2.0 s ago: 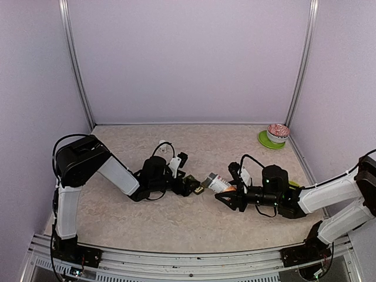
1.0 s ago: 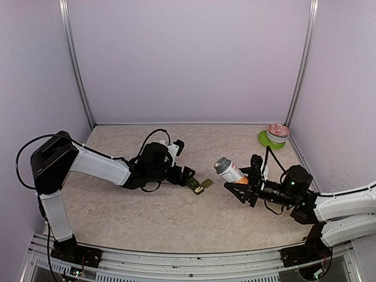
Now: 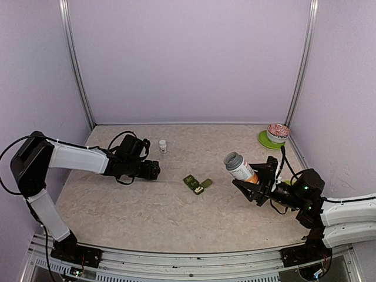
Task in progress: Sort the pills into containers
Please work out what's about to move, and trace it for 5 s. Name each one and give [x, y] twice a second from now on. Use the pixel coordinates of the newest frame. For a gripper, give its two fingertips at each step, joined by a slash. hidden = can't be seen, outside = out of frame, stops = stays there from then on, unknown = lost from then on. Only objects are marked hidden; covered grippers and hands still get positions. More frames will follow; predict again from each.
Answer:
white and orange pill bottle: [240, 168] [240, 169] [239, 170] [239, 170] [238, 170] [238, 171] [236, 172] [232, 172] [228, 169] [227, 167] [226, 166]
grey bottle cap: hidden hidden hidden hidden hidden hidden hidden [181, 159] [196, 155] [207, 154] [212, 153]
robot's left gripper: [141, 169]/[159, 171] [141, 172]/[157, 175] [142, 172]/[156, 175] [145, 172]/[156, 175] [144, 173]/[157, 176] [144, 174]/[155, 177] [151, 174]/[162, 177] [176, 160]/[185, 163] [195, 152]/[200, 155] [206, 155]/[209, 158] [209, 155]/[212, 157]
robot's right gripper: [234, 180]/[240, 166] [233, 182]/[239, 168] [233, 182]/[239, 168] [232, 182]/[238, 168] [232, 182]/[238, 169] [232, 182]/[238, 169] [230, 184]/[236, 171] [226, 185]/[232, 171] [222, 183]/[227, 169] [221, 179]/[226, 164] [219, 179]/[224, 165]

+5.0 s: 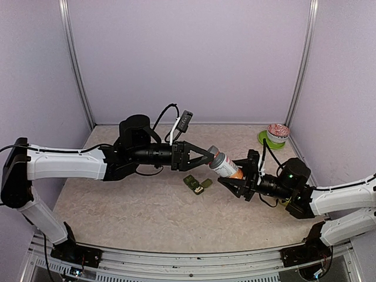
white and orange pill bottle: [226, 166] [226, 167] [226, 166] [226, 166] [226, 168] [224, 171] [226, 167] [227, 164] [224, 161] [218, 164] [213, 167]
grey bottle cap: [212, 153] [213, 155] [214, 156] [214, 155] [214, 156] [211, 160] [214, 155] [216, 152] [211, 149] [205, 152] [200, 155]
robot's left gripper: [210, 155]/[213, 157] [210, 156]/[215, 157] [209, 159]/[216, 158] [210, 158]/[216, 156] [211, 158]/[216, 159] [209, 160]/[212, 167] [204, 160]/[205, 173] [198, 149]/[204, 157] [202, 155]/[212, 158] stops
robot's right gripper: [219, 179]/[224, 165] [218, 177]/[224, 164] [218, 177]/[226, 164] [218, 175]/[226, 162] [218, 178]/[226, 165] [218, 184]/[222, 172] [221, 181]/[224, 170] [221, 176]/[226, 164] [215, 172]/[221, 162] [211, 174]/[218, 164] [206, 178]/[212, 167]

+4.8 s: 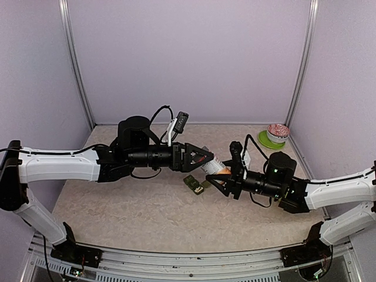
white and orange pill bottle: [214, 166] [210, 169] [215, 164] [219, 160] [211, 167] [206, 171] [213, 166] [215, 165] [209, 169] [210, 167] [214, 160]
grey bottle cap: [201, 155] [197, 157] [202, 151] [206, 148] [199, 155] [194, 159] [200, 155] [202, 153] [196, 156] [198, 155] [201, 148]
robot's right gripper: [207, 176]/[213, 166] [202, 179]/[207, 169] [204, 178]/[209, 167] [211, 170]/[218, 160] [204, 177]/[210, 166] [198, 184]/[203, 172] [208, 175]/[215, 164] [209, 174]/[216, 163] [201, 179]/[207, 168] [205, 175]/[211, 164] [205, 171]/[213, 160]

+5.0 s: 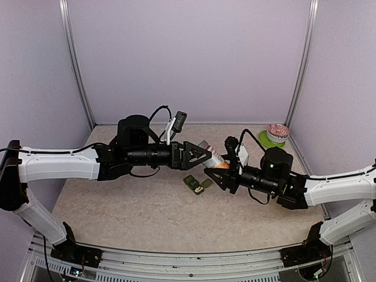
white and orange pill bottle: [214, 160] [208, 167] [213, 167] [217, 166] [221, 166] [219, 167] [218, 169] [217, 170] [216, 172] stops
grey bottle cap: [201, 148] [195, 156] [199, 157] [204, 156] [207, 156] [206, 157] [204, 159] [204, 160] [204, 162] [204, 162] [201, 161]
robot's left gripper: [199, 153]/[211, 155] [198, 154]/[211, 155] [198, 154]/[208, 155] [200, 158]/[209, 157] [201, 161]/[209, 160] [201, 160]/[208, 158] [202, 161]/[207, 160] [203, 161]/[206, 162] stops
robot's right gripper: [205, 171]/[213, 160] [198, 177]/[205, 166] [207, 177]/[214, 165] [213, 175]/[221, 163] [213, 176]/[221, 163] [213, 178]/[220, 165] [211, 179]/[219, 166] [210, 182]/[217, 170] [211, 185]/[215, 175] [211, 184]/[216, 174] [206, 186]/[217, 167]

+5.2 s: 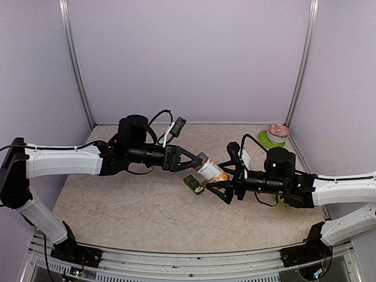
white and orange pill bottle: [212, 171] [181, 159] [155, 158] [144, 151] [140, 148] [138, 149] stops
grey bottle cap: [199, 160] [171, 150] [152, 151] hidden hidden hidden hidden [135, 140] hidden [135, 140] [135, 140]
robot's left gripper: [197, 160]/[200, 161] [168, 150]/[175, 151] [142, 151]/[152, 151] [133, 142]/[144, 143] [130, 143]/[141, 144] [130, 142]/[141, 143] [128, 140]/[143, 141] [124, 133]/[146, 133] [150, 149]/[170, 153] [173, 167]/[188, 173] [181, 175]/[192, 180]
robot's right gripper: [207, 186]/[219, 167] [214, 175]/[230, 157] [217, 177]/[233, 159] [219, 176]/[235, 158] [219, 178]/[236, 160] [219, 179]/[236, 162] [218, 180]/[234, 164] [216, 182]/[232, 169] [213, 183]/[228, 174] [210, 182]/[225, 177] [206, 183]/[220, 180]

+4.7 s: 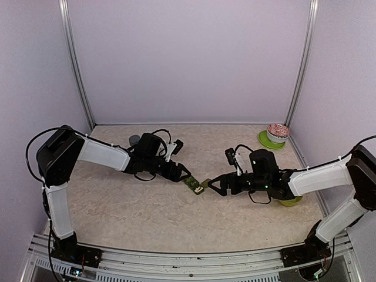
robot's left gripper: [178, 169]/[190, 175] [182, 177]/[192, 182] [186, 177]/[194, 181] [187, 178]/[193, 181] [188, 178]/[193, 180] [188, 177]/[194, 179] [184, 177]/[190, 179] stops
robot's right gripper: [209, 184]/[223, 180] [205, 182]/[219, 180] [205, 184]/[218, 182] [203, 183]/[215, 183] [199, 180]/[208, 181] [198, 179]/[205, 180] [198, 180]/[205, 181] [198, 181]/[206, 182] [195, 183]/[201, 183] [191, 187]/[196, 187] [187, 189]/[192, 189]

